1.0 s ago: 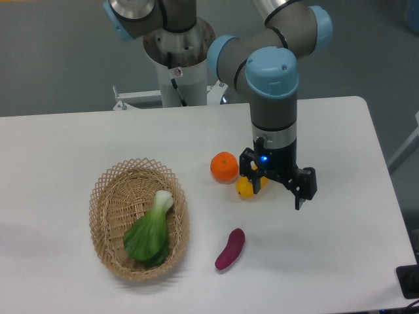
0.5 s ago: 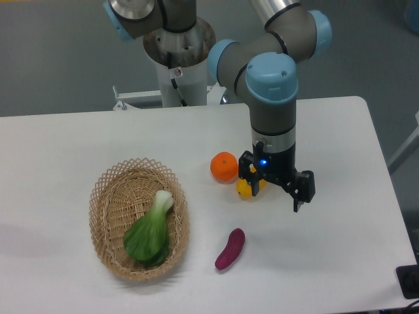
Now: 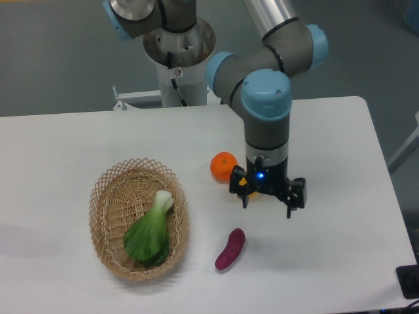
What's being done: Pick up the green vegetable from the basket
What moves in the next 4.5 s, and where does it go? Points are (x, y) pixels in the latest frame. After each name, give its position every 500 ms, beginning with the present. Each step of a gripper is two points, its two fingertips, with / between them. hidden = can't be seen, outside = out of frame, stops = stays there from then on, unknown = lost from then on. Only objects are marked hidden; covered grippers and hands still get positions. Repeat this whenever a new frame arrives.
green bok choy: (149, 232) (149, 232) (149, 232) (149, 232) (149, 232) (148, 234) (148, 237) (163, 238) (220, 231) (273, 217)
gripper: (292, 214)/(251, 206) (231, 222)/(195, 211) (180, 217)/(149, 201) (174, 216)/(144, 200) (171, 217)/(141, 202) (166, 217)/(152, 210) (164, 216)/(154, 211) (178, 215)/(167, 210) (231, 210)/(218, 205) (293, 194)/(279, 189)

